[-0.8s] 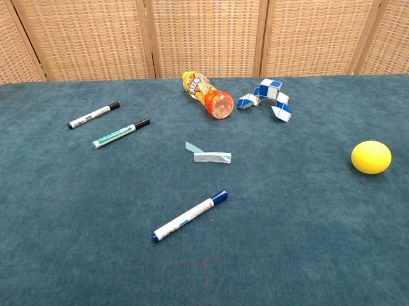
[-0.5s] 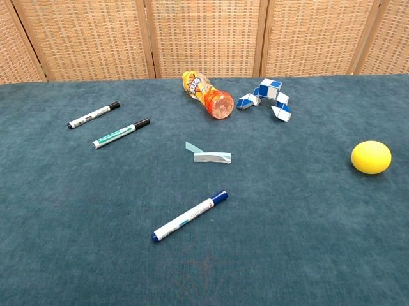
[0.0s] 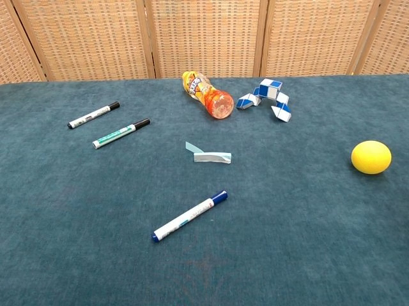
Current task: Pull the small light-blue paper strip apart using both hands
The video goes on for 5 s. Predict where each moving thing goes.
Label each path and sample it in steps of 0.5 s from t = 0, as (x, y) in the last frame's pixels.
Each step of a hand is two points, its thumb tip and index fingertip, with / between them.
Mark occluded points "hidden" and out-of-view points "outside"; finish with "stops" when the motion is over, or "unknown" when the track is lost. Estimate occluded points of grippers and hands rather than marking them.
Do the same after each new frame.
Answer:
light-blue sticky note pad: (212, 157) (212, 157) (212, 157) (212, 157) (212, 157) (212, 157) (212, 157) (210, 155) (201, 141) (205, 126) (205, 126)
small light-blue paper strip: (197, 150) (197, 150) (197, 150) (197, 150) (197, 150) (197, 150) (197, 149) (195, 146) (182, 132) (182, 117) (181, 117)
left robot hand: outside outside outside outside outside outside outside outside outside (75, 119)/(105, 62) (137, 125)/(157, 93)
right robot hand: outside (340, 131)/(315, 89) (240, 134)/(233, 111) (232, 147)/(228, 129) (226, 157)/(222, 142) (221, 161)/(219, 148) (219, 160)/(218, 151) (217, 157)/(217, 149) (210, 142)/(209, 135) (215, 126)/(213, 120) (214, 125)/(213, 119)

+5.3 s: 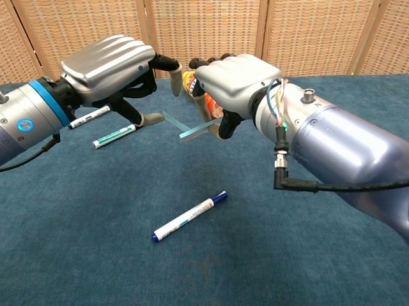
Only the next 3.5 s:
light-blue sticky note pad: (201, 129) (199, 129) (198, 129) (200, 129) (206, 128) (217, 142) (226, 164) (226, 164)
small light-blue paper strip: (178, 122) (176, 121) (176, 122) (175, 121) (156, 120) (104, 121) (72, 142) (77, 168)
left robot hand: (163, 117)/(176, 94) (169, 121)/(174, 108) (171, 121)/(172, 115) (172, 121)/(170, 117) (152, 120)/(150, 116) (100, 117)/(107, 95) (41, 113)/(54, 48) (3, 108)/(6, 21)
right robot hand: (210, 128)/(209, 122) (208, 129)/(207, 124) (207, 128)/(206, 122) (209, 129)/(208, 123) (215, 128)/(214, 122) (225, 129)/(214, 100) (250, 113)/(225, 41) (280, 85)/(255, 2)

